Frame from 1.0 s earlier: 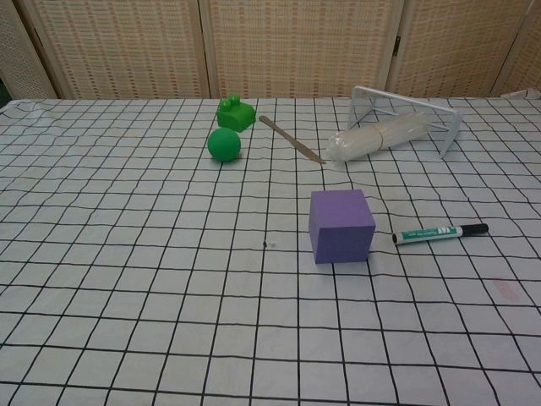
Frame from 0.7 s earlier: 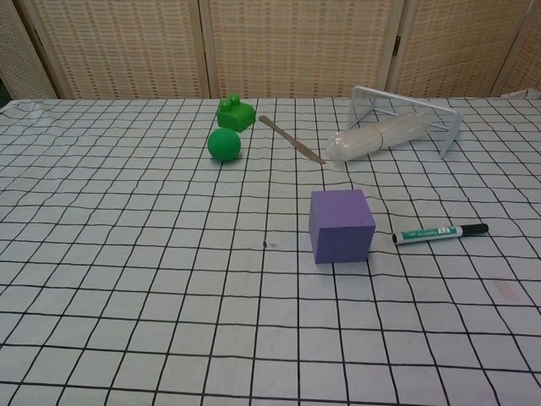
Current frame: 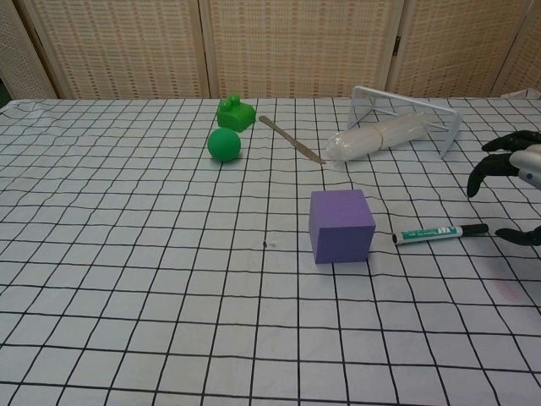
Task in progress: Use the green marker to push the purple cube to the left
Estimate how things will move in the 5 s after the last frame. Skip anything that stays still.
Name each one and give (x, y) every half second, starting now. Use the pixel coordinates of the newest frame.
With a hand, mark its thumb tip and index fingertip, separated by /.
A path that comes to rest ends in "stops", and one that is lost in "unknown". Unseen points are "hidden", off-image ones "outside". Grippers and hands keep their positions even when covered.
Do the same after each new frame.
green marker: (440, 234) (440, 234) (440, 234) (441, 235) (442, 237) (444, 241) (452, 234) (447, 221) (411, 221) (364, 222) (306, 222)
purple cube: (341, 226) (341, 226) (341, 226) (341, 226) (341, 226) (341, 226) (341, 226) (341, 226) (332, 226) (293, 226) (234, 227)
silver and black robot hand: (496, 233)/(470, 195) (458, 231)/(444, 209) (440, 243)/(426, 221) (432, 244)/(424, 227) (427, 248)/(421, 232) (428, 252)/(424, 236) (438, 244)/(434, 229) (432, 232)/(429, 215) (397, 232)/(394, 215) (352, 232)/(348, 216) (295, 233)/(291, 217)

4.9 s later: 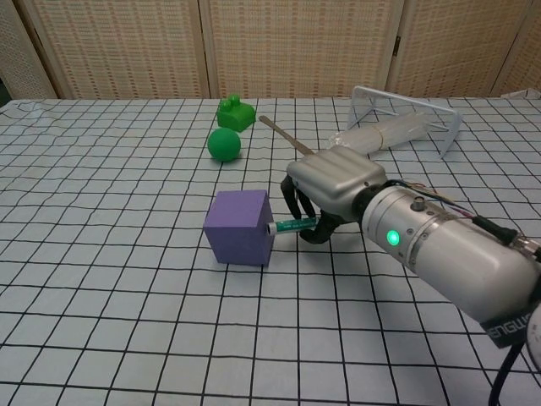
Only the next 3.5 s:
green marker: (312, 223) (280, 218) (245, 218) (211, 220) (191, 220) (266, 195) (434, 211) (435, 232)
purple cube: (240, 228) (209, 223) (174, 224) (140, 226) (119, 230) stops
silver and black robot hand: (301, 234)/(298, 217) (270, 230)/(266, 213) (235, 229)/(232, 212) (200, 229)/(200, 213) (181, 230)/(181, 213) (254, 205)/(253, 188) (418, 220)/(417, 203) (455, 250)/(413, 182)

